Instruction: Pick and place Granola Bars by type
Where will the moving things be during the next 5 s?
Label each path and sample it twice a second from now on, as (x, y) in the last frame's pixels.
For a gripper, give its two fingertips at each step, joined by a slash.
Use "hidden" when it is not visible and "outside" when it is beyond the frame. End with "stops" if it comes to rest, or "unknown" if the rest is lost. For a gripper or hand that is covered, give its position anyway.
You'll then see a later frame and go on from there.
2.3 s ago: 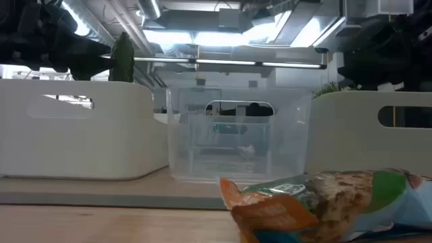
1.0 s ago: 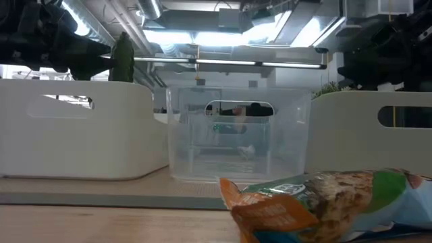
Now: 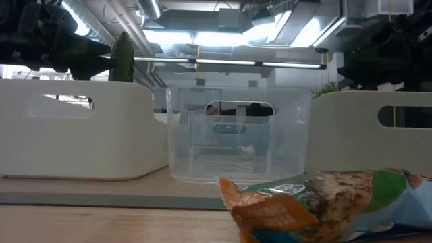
robot's left gripper: (119, 63)/(112, 52) (119, 63)/(112, 52) (121, 58)/(115, 48) (121, 47)/(119, 37) (115, 1)/outside outside (161, 50)/(170, 48) (157, 119)/(166, 118) (148, 140)/(162, 143) (145, 150)/(157, 154) (159, 140)/(159, 140)
robot's right gripper: (348, 60)/(338, 71) (348, 60)/(338, 71) (348, 60)/(338, 71) (345, 63)/(336, 73) (335, 69)/(330, 77) (333, 61)/(329, 70) (333, 61)/(329, 70) (333, 63)/(329, 72) stops

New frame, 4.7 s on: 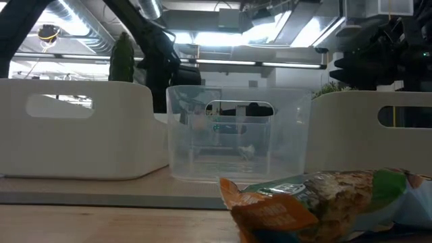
light blue and red granola bar: hidden (166, 99) (165, 7) hidden (120, 63) (119, 78) hidden hidden hidden hidden hidden
robot's left gripper: (149, 152)/(154, 154) (172, 100)/(173, 100) outside outside (132, 54)/(133, 52) (126, 90)/(127, 86) (108, 76)/(117, 51) outside outside outside outside

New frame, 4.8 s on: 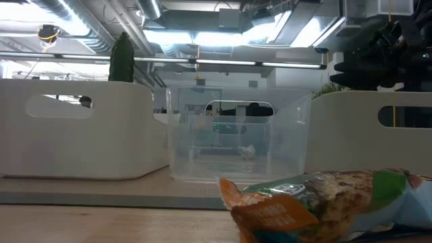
green and blue granola bar: hidden hidden hidden hidden hidden hidden (234, 57) (255, 94) (270, 125) stops
robot's left gripper: outside outside outside outside outside outside (243, 48)/(243, 48) (254, 56)/(256, 50) (253, 16)/outside (202, 27)/(208, 21) (193, 84)/(200, 83)

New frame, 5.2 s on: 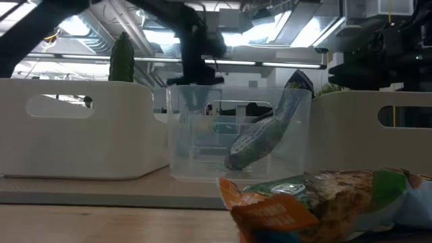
robot's left gripper: (193, 107)/(201, 108) (191, 120)/(201, 121) (177, 125)/(192, 129) (179, 146)/(196, 151) (189, 152)/(195, 154) (199, 122)/(199, 122) outside outside outside outside outside
robot's right gripper: (328, 72)/(328, 78) (328, 71)/(328, 75) (328, 66)/(328, 69) (328, 61)/(329, 64) stops

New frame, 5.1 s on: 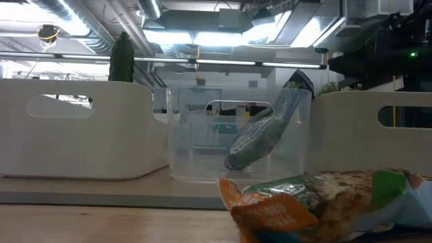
dark blue granola bar: hidden (251, 3) (260, 4) (265, 3) (266, 11) (237, 75) (193, 156) stops
robot's left gripper: outside outside outside outside outside (254, 7)/outside (250, 15)/outside outside (235, 31)/(247, 22) (170, 68)/(182, 67) (79, 71)/(96, 77)
robot's right gripper: (328, 62)/(329, 66) (327, 64)/(329, 69) (327, 63)/(329, 69) (327, 63)/(329, 68) (327, 63)/(329, 69) (327, 63)/(329, 69) (327, 63)/(329, 69) (334, 33)/(330, 43) (335, 30)/(331, 39) (333, 34)/(331, 42) (330, 42)/(331, 48)

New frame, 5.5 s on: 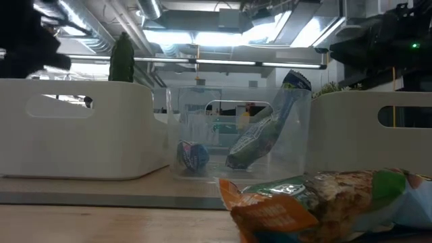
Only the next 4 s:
robot's left gripper: outside outside outside (59, 93)/(61, 93) outside outside outside outside outside
robot's right gripper: (329, 47)/(330, 53) (329, 47)/(330, 54) (329, 47)/(330, 54) (330, 45)/(329, 53) (334, 3)/(332, 12) outside outside outside outside

